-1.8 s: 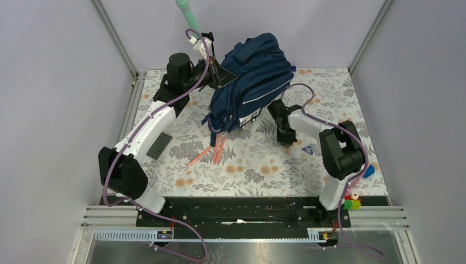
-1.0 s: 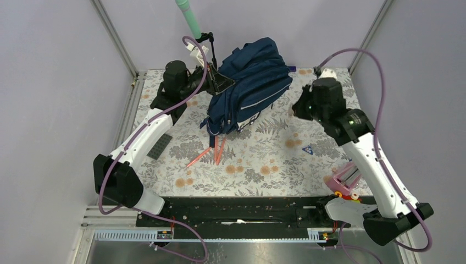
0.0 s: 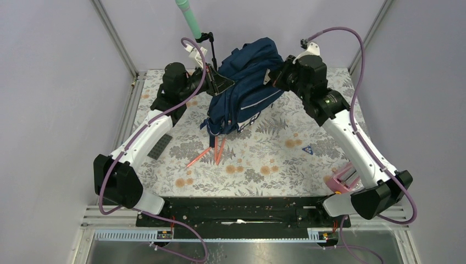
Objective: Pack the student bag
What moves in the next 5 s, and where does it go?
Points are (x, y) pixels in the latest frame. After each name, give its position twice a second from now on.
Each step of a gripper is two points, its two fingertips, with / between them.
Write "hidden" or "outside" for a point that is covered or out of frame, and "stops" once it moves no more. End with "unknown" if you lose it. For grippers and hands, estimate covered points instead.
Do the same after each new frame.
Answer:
small blue triangular item: (308, 150) (308, 150) (308, 150) (308, 150) (308, 150) (307, 150) (303, 150) (302, 149) (303, 141) (297, 121) (283, 104)
robot's right gripper: (270, 74)/(270, 74) (269, 93)/(270, 94) (266, 91)/(280, 93) (304, 123)/(323, 129) (301, 141)/(318, 148) (299, 144)/(313, 149) (295, 150)/(306, 152) (302, 151)/(303, 151) (304, 144)/(304, 144) (301, 101)/(301, 101) (267, 81)/(267, 81)

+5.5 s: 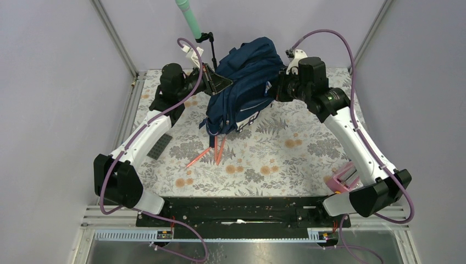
navy blue backpack: (244, 84) (244, 85) (243, 83) (242, 81) (242, 75) stops
orange pen: (221, 151) (221, 151) (221, 151) (221, 151) (221, 151) (221, 151) (221, 151) (221, 151) (235, 140) (249, 130) (245, 85)
robot's left gripper: (231, 80)/(231, 80) (231, 80)/(232, 81) (231, 80)/(231, 80) (229, 75)/(230, 75) (227, 64)/(228, 64) (221, 62)/(222, 62) (220, 62)/(221, 62) (220, 62)/(220, 62) (220, 62)/(221, 62) stops
robot's right gripper: (268, 92)/(268, 92) (263, 90)/(278, 89) (269, 90)/(287, 94) (255, 81)/(271, 85) (239, 125)/(255, 124) (214, 154)/(226, 152) (218, 152)/(224, 151) (219, 152)/(224, 151) (228, 154)/(228, 154) (248, 145)/(248, 145) (245, 84)/(245, 84)

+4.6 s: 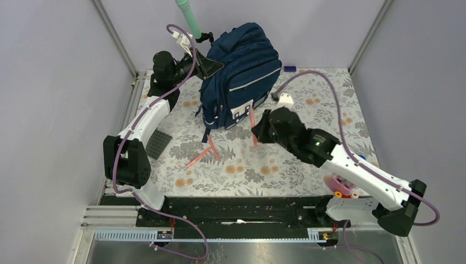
orange pen: (253, 127) (241, 68) (253, 58) (254, 66) (258, 75) (259, 82) hidden hidden hidden hidden hidden
robot's right gripper: (254, 129)/(254, 129) (240, 70)/(240, 70) (252, 59)/(252, 59) (254, 68)/(254, 68) (259, 77)/(259, 77) (258, 76)/(260, 85) (252, 69)/(262, 80) (240, 109)/(258, 106) (209, 154)/(220, 147) (213, 160)/(220, 156) (215, 155)/(219, 153)

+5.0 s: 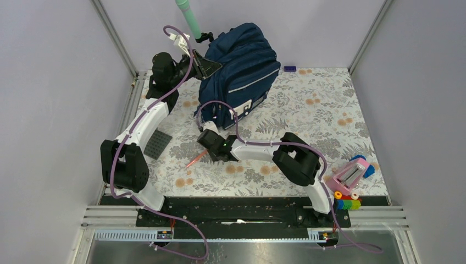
orange pen: hidden hidden hidden (248, 105) (245, 71) (247, 66) (251, 75) (250, 81) hidden hidden hidden
robot's right gripper: (215, 155)/(219, 153) (222, 156)/(222, 156) (250, 151)/(250, 151) (253, 115)/(253, 115) (240, 76)/(240, 76) (241, 73)/(241, 73) (246, 80)/(246, 80) (247, 80)/(248, 84) (244, 73)/(249, 83) (224, 107)/(239, 109) (198, 156)/(214, 152)

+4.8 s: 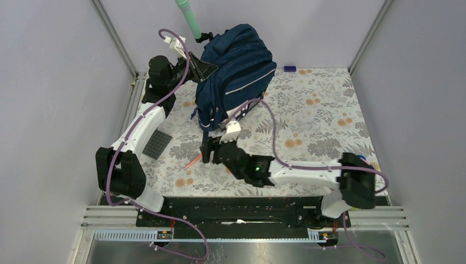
orange pen: (198, 158) (198, 158) (196, 158) (191, 158) (199, 158) (218, 158) (216, 157) (230, 164) (242, 127) (242, 70) (242, 59)
robot's right gripper: (201, 146)/(218, 142) (188, 162)/(205, 159) (187, 162)/(204, 160) (188, 157)/(204, 153) (211, 159)/(219, 156) (217, 157)/(223, 153) (213, 153)/(213, 153) (228, 161)/(228, 161) (242, 115)/(242, 115) (247, 63)/(247, 63) (247, 52)/(247, 52)

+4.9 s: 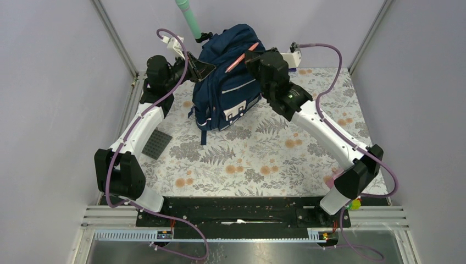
navy blue backpack: (232, 76) (232, 76) (232, 76) (232, 76) (231, 76) (230, 77) (227, 80) (213, 85) (197, 91) (190, 93) (189, 93)
orange pen: (242, 58) (240, 69) hidden hidden hidden hidden hidden hidden hidden (209, 99) (207, 99)
robot's left gripper: (213, 65)/(214, 65) (213, 65)/(214, 65) (213, 65)/(214, 65) (214, 65)/(214, 65) (214, 65)/(214, 65) (213, 65)/(214, 65) (211, 65)/(212, 65) (195, 51)/(196, 51) (182, 80)/(183, 80) (170, 83)/(172, 83) (166, 84)/(168, 84)
robot's right gripper: (248, 53)/(248, 53) (244, 66)/(244, 66) (245, 71)/(246, 73) (247, 62)/(257, 74) (258, 64)/(273, 75) (255, 70)/(255, 70) (250, 68)/(250, 68) (234, 50)/(234, 50) (212, 75)/(212, 75) (212, 94)/(230, 92) (222, 110)/(237, 110)

